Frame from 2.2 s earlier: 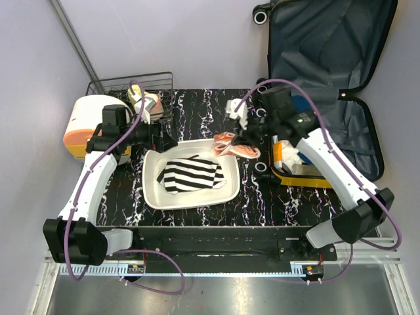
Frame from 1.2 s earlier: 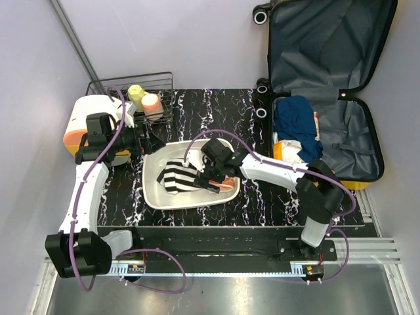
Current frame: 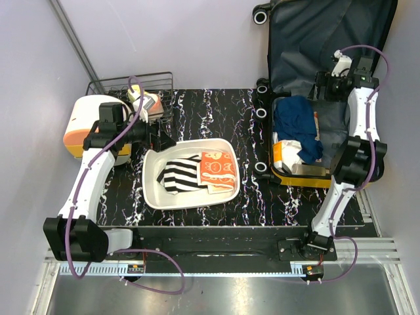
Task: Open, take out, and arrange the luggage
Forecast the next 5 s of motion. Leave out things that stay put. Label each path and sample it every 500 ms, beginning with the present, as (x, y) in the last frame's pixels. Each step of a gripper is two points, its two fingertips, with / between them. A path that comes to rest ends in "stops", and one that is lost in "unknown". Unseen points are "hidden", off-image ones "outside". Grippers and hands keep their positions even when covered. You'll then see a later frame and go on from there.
dark blue garment: (297, 127) (297, 127) (298, 124) (294, 116) (277, 117) (249, 139) (228, 146) (180, 149) (169, 161) (177, 167) (176, 171)
robot's left gripper: (161, 135)/(175, 142) (160, 135)/(175, 142) (160, 133)/(175, 139) (172, 115)/(186, 128) (205, 105)/(216, 120) (221, 123)/(229, 132) (220, 138)/(220, 138) (171, 138)/(171, 138) (161, 146)/(161, 146) (185, 157)/(185, 157) (170, 165)/(171, 165)
robot's right gripper: (307, 98)/(325, 99) (298, 102)/(311, 106) (298, 104)/(298, 104) (300, 87)/(300, 87) (271, 102)/(271, 102) (242, 119)/(242, 119) (227, 125)/(227, 125) (212, 118)/(217, 102) (213, 112)/(221, 99) (221, 113)/(230, 102) (228, 117)/(238, 105)

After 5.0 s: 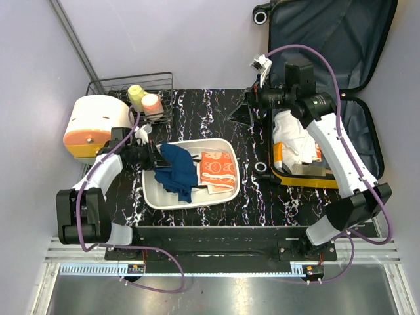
robot's left gripper: (171, 165)/(171, 165) (198, 153)/(198, 153) (177, 161)/(177, 161) (147, 165)/(161, 162) (161, 166)/(176, 170) (164, 156)/(179, 162) (164, 144)/(179, 153) (165, 146)/(179, 154) stops
robot's right gripper: (228, 117)/(238, 105) (228, 118)/(238, 106) (228, 119)/(238, 107) (231, 121)/(240, 109) (261, 116)/(276, 110) (299, 118)/(316, 119) (301, 107)/(314, 108) (295, 114)/(307, 118) (301, 117)/(314, 121) (301, 119)/(312, 125) (296, 123)/(308, 129)

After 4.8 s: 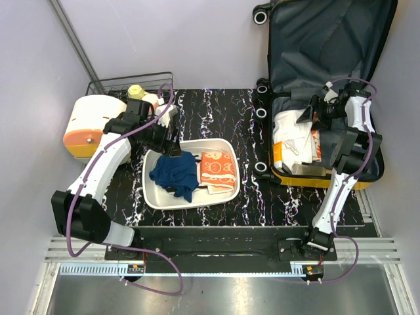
white cloth: (293, 138) (293, 138) (293, 138) (293, 136) (295, 128) (302, 107) (281, 110) (248, 135) (237, 149) (193, 139) (153, 130)
robot's left gripper: (166, 147)/(181, 154) (167, 147)/(181, 153) (167, 146)/(182, 152) (168, 146)/(182, 152) (174, 135)/(187, 145) (176, 113)/(190, 129) (191, 97)/(204, 118) (212, 110)/(222, 133) (225, 134)/(231, 149) (181, 133)/(181, 133) (133, 118)/(134, 118)
robot's right gripper: (297, 122)/(309, 129) (299, 125)/(313, 130) (294, 121)/(303, 126) (294, 124)/(298, 126) (298, 111)/(298, 111) (307, 86)/(307, 86) (286, 96)/(286, 96) (250, 126)/(250, 126) (238, 138)/(238, 138) (218, 140)/(219, 114) (229, 109)/(241, 91)

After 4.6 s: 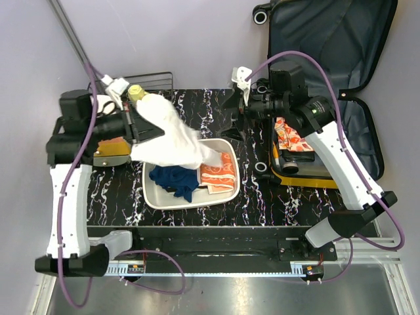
white cloth: (172, 135) (146, 128) (125, 128) (135, 145) (173, 162) (196, 162) (188, 173) (184, 177) stops
robot's left gripper: (163, 130)/(164, 130) (130, 121)/(131, 121) (116, 113)/(117, 113) (142, 143)/(143, 144) (181, 149)/(181, 150) (208, 141)/(209, 141) (172, 172)/(175, 171) (146, 154)/(164, 159) (165, 178)/(177, 183) (161, 151)/(176, 161) (160, 139)/(174, 150)
robot's right gripper: (217, 132)/(222, 107) (228, 111)/(241, 94) (230, 114)/(242, 97) (229, 114)/(241, 98) (231, 122)/(244, 106) (238, 121)/(252, 106) (239, 123)/(252, 109) (245, 122)/(260, 109) (288, 118)/(306, 118) (317, 110)/(331, 115) (309, 113)/(319, 121)

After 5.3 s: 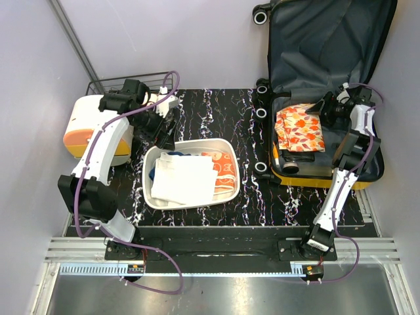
orange floral cloth: (300, 128) (299, 127) (304, 117) (275, 119) (253, 140) (243, 158) (242, 163) (238, 166) (209, 162) (200, 164) (194, 168)
robot's left gripper: (160, 138)/(174, 148) (160, 137)/(175, 147) (162, 125)/(177, 137) (194, 105)/(206, 122) (215, 129)/(224, 144) (211, 128)/(222, 150) (220, 145)/(224, 161) (222, 161)/(223, 165) (202, 158)/(203, 158) (180, 169)/(181, 169) (145, 153)/(160, 154)
robot's right gripper: (306, 112)/(313, 121) (301, 109)/(303, 114) (304, 103)/(304, 103) (276, 91)/(276, 91) (235, 131)/(235, 131) (228, 145)/(228, 145) (225, 150)/(225, 150) (223, 155)/(223, 155) (215, 151)/(217, 133) (213, 148)/(220, 130) (222, 146)/(230, 134)

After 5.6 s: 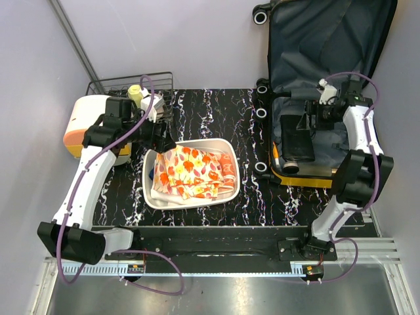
dark blue garment: (175, 173) (175, 173) (175, 173) (175, 173) (175, 173) (175, 173) (175, 173) (175, 173) (182, 157) (190, 134) (199, 112)
white cloth: (184, 179) (184, 179) (184, 179) (184, 179) (184, 179) (184, 179) (184, 179) (184, 179) (190, 162) (197, 139) (204, 117)
orange floral cloth: (188, 172) (188, 172) (188, 172) (188, 172) (188, 172) (188, 172) (188, 172) (188, 172) (193, 155) (201, 132) (208, 109)
black pouch: (297, 138) (297, 138) (300, 121) (253, 111) (201, 138) (190, 165) (190, 169) (190, 169) (198, 151) (207, 128) (217, 105)
white plastic basin: (191, 174) (191, 174) (191, 174) (191, 174) (191, 174) (191, 174) (191, 174) (191, 173) (197, 157) (205, 135) (213, 114)
robot's left gripper: (160, 137)/(175, 144) (161, 134)/(176, 141) (161, 134)/(177, 140) (141, 125)/(159, 125) (135, 134)/(151, 130) (138, 146)/(153, 149) (145, 164)/(156, 172) (149, 158)/(160, 162) (145, 140)/(157, 143) (146, 136)/(157, 139) (139, 138)/(154, 141)
robot's right gripper: (297, 129)/(311, 129) (301, 143)/(312, 147) (304, 136)/(304, 136) (278, 103)/(278, 103) (212, 138)/(212, 138) (206, 182)/(205, 160) (216, 201)/(214, 182) (215, 206)/(214, 197) (219, 188)/(219, 188) (234, 161)/(234, 161) (231, 137)/(231, 137)

